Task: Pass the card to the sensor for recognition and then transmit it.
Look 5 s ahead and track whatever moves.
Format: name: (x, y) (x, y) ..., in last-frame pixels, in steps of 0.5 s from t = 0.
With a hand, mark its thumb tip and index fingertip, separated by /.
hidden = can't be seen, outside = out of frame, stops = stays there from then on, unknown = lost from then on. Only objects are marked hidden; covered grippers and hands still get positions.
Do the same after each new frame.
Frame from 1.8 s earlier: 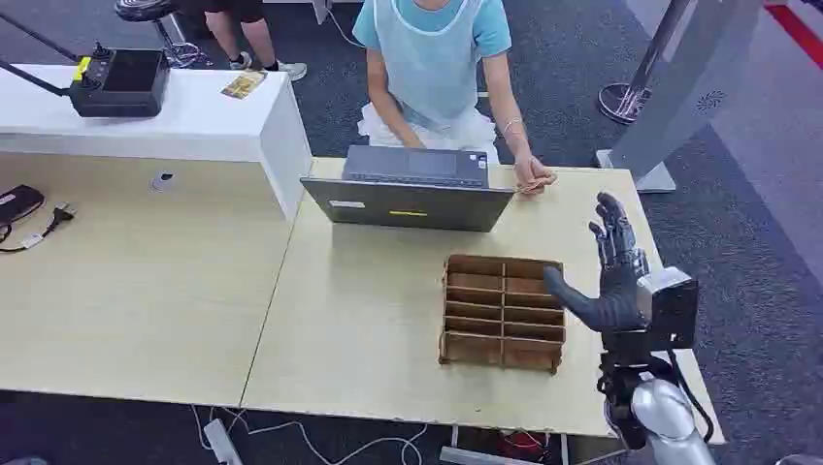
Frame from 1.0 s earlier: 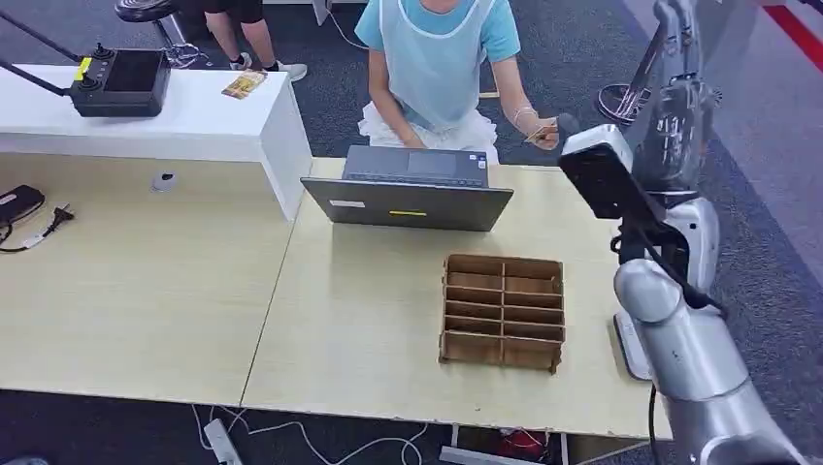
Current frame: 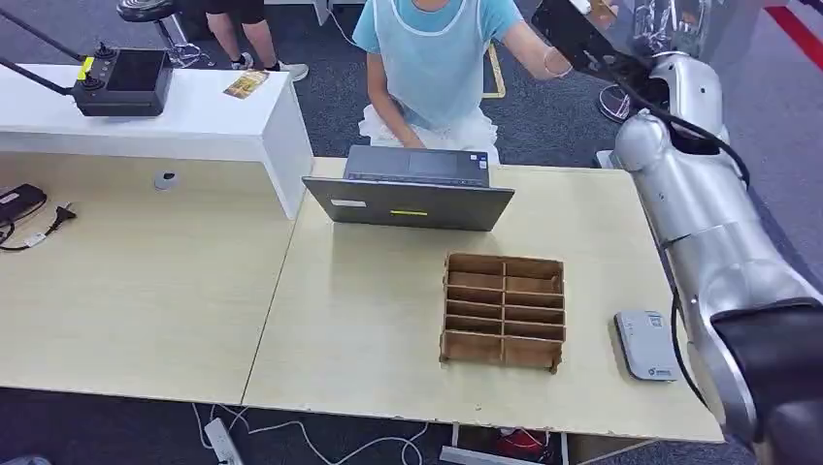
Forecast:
yellow card: (599, 10) (610, 26) (620, 42) (629, 46) (630, 49) (629, 54) (666, 97) (696, 165) (711, 218) (711, 256) (704, 283)
robot hand: (594, 10)/(647, 0) (606, 30)/(647, 12) (619, 50)/(647, 23) (635, 54)/(650, 26) (642, 52)/(655, 30) (644, 49)/(664, 35) (683, 95)/(707, 84) (712, 163)/(735, 154) (727, 216)/(749, 207) (727, 255)/(750, 245) (719, 281)/(742, 271)
human hand on the right: (607, 5)/(616, 12) (616, 17)/(621, 27) (626, 28)/(625, 42) (618, 55)/(618, 70) (584, 119)/(581, 133) (548, 188)/(542, 200) stops

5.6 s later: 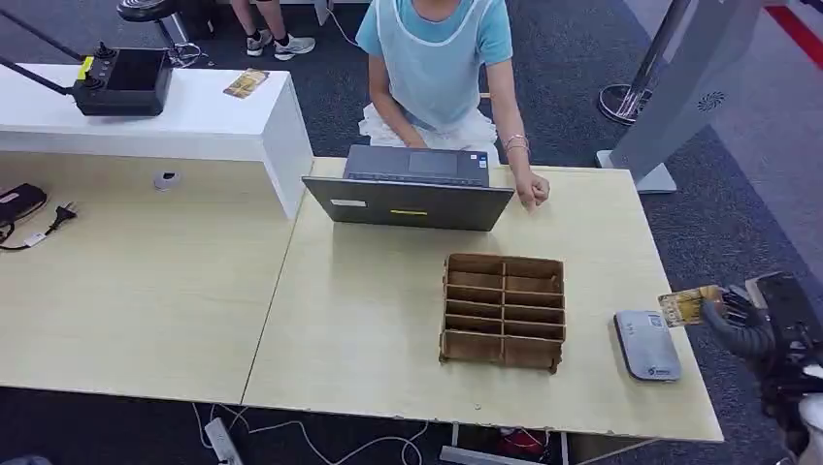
yellow card: (692, 306) (679, 320) (671, 333) (664, 341) (663, 343) (660, 337) (670, 303) (663, 225) (649, 141) (625, 91) (609, 50)
robot hand: (706, 304)/(729, 294) (694, 320)/(716, 309) (685, 334)/(706, 322) (678, 341)/(697, 330) (676, 342)/(696, 331) (674, 337)/(694, 325) (684, 303)/(703, 290) (678, 224)/(695, 207) (663, 139)/(679, 120) (637, 88)/(656, 62) (618, 55)/(630, 27)

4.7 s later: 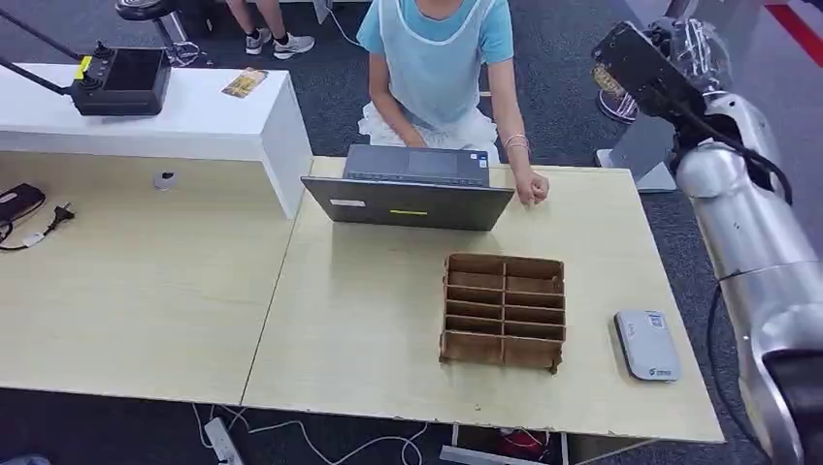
yellow card: (616, 74) (604, 33) (571, 55) (567, 73) (571, 77) (565, 71) (553, 111) (545, 186) (537, 182) stops
robot hand: (628, 71)/(647, 41) (612, 45)/(619, 18) (579, 66)/(582, 38) (565, 87)/(578, 37) (560, 94)/(603, 18) (577, 116)/(660, 37) (606, 200)/(688, 123) (617, 299)/(673, 219) (621, 341)/(659, 261) (607, 346)/(647, 271) (574, 343)/(646, 275)
human hand on the right: (548, 188)/(540, 199) (549, 188)/(541, 199) (554, 116)/(554, 129) (557, 74)/(562, 89) (558, 79)/(564, 97) (546, 72)/(562, 90) (537, 109)/(554, 123) (549, 183)/(546, 198) (551, 180)/(547, 191) (553, 177)/(553, 190) (552, 172)/(553, 194)

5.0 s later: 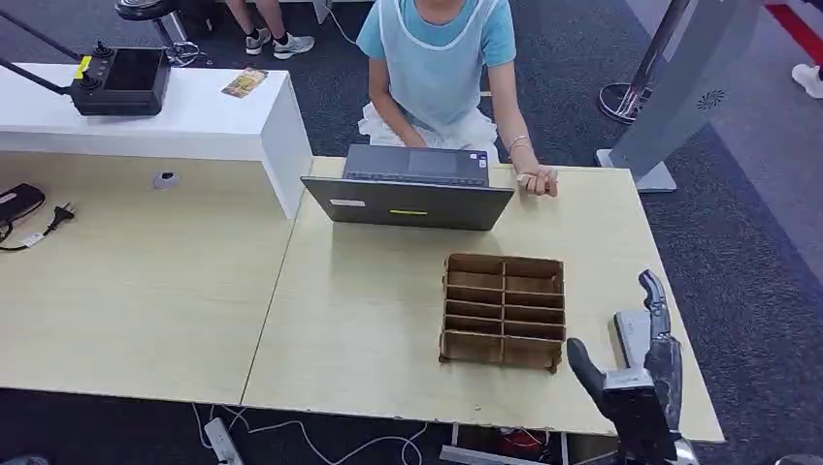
robot hand: (574, 343)/(646, 275) (554, 358)/(622, 283) (556, 369)/(602, 292) (550, 366)/(582, 291) (534, 366)/(553, 291) (516, 364)/(530, 291) (521, 356)/(534, 293) (529, 339)/(532, 318) (526, 344)/(525, 322) (525, 347)/(523, 324) (521, 344)/(527, 306)

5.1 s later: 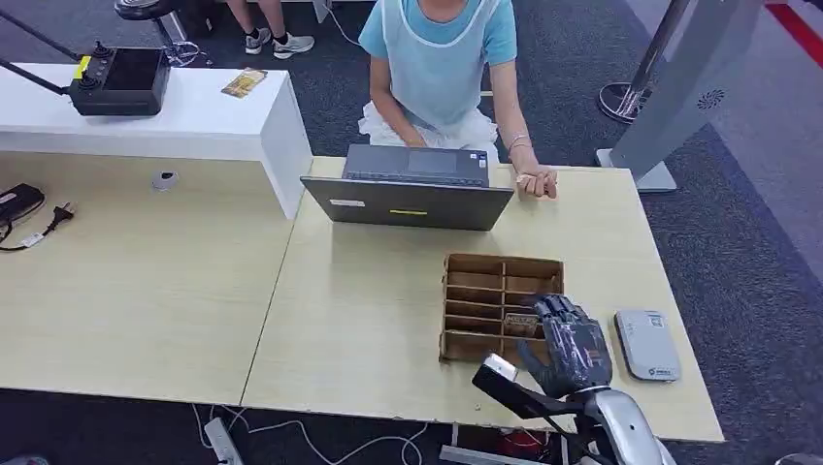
robot hand: (521, 343)/(527, 302) (516, 337)/(517, 290) (514, 338)/(517, 293) (513, 340)/(518, 297) (520, 344)/(523, 304) (522, 346)/(522, 307) (520, 348)/(520, 308) (519, 351)/(518, 308) (520, 346)/(519, 313) (520, 336)/(522, 319) (519, 334)/(521, 321)

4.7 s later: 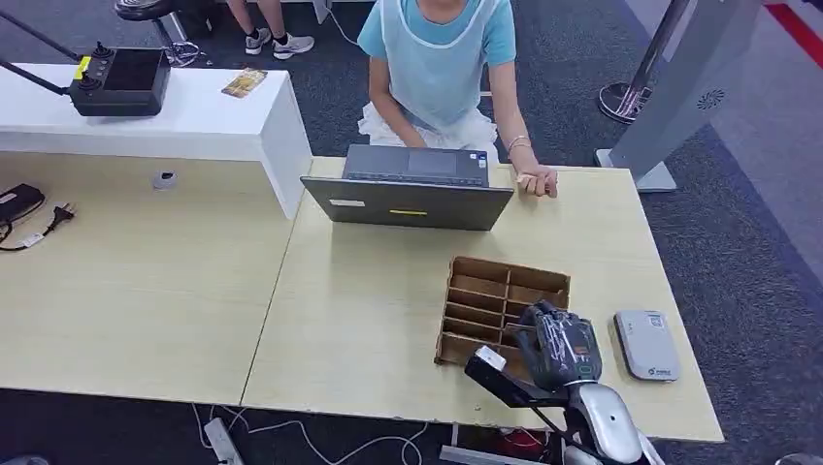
yellow card: (536, 176) (536, 176) (536, 176) (536, 176) (532, 174) (526, 175) hidden (518, 181) (518, 178) (519, 152) (519, 130)
brown printed card: (521, 329) (521, 329) (519, 328) (516, 325) (514, 312) (505, 266) (493, 201) (498, 116) (514, 83) (527, 87) (545, 103)
robot hand: (519, 334)/(522, 320) (519, 334)/(521, 321) (518, 334)/(520, 320) (515, 331)/(517, 318) (511, 317)/(514, 305) (504, 270)/(505, 259) (492, 210)/(493, 194) (496, 124)/(499, 105) (516, 88)/(520, 67) (539, 92)/(543, 72) (554, 101)/(566, 82)
human hand on the right: (553, 172)/(554, 195) (553, 172)/(554, 195) (553, 172)/(554, 195) (553, 172)/(554, 195) (549, 169)/(549, 191) (533, 165)/(539, 180) (528, 170)/(533, 183) (525, 173)/(528, 185) (525, 169)/(529, 181) (534, 136)/(540, 150) (541, 113)/(557, 134)

